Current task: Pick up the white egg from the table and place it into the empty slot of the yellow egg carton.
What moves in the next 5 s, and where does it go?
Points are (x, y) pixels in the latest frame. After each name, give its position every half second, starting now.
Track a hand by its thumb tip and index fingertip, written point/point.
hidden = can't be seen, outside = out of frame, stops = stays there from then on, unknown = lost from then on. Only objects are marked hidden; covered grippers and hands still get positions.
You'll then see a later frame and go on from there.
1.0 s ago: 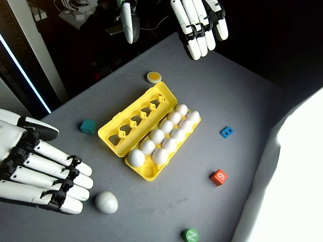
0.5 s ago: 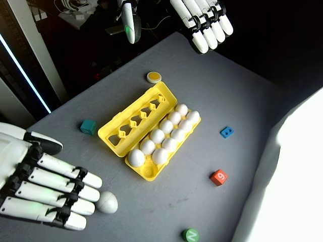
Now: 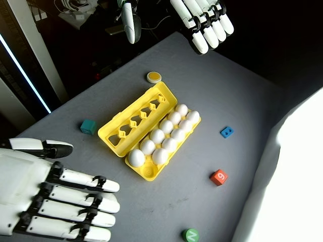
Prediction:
left robot hand: (72, 149)/(119, 188) (86, 174)/(132, 206) (95, 186)/(134, 214) (98, 193)/(130, 213) (100, 196)/(124, 210) (101, 198)/(117, 207) (112, 189)/(128, 198) (141, 162)/(157, 170) (142, 164)/(159, 171) (141, 164)/(158, 172) (142, 160)/(163, 171)

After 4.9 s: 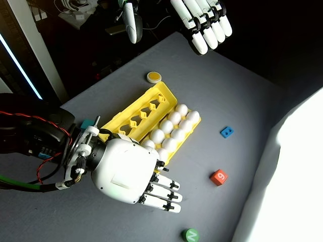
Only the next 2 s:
left robot hand: (142, 161)/(161, 171) (144, 153)/(172, 173) (126, 158)/(153, 185) (108, 164)/(135, 197) (89, 169)/(116, 209)

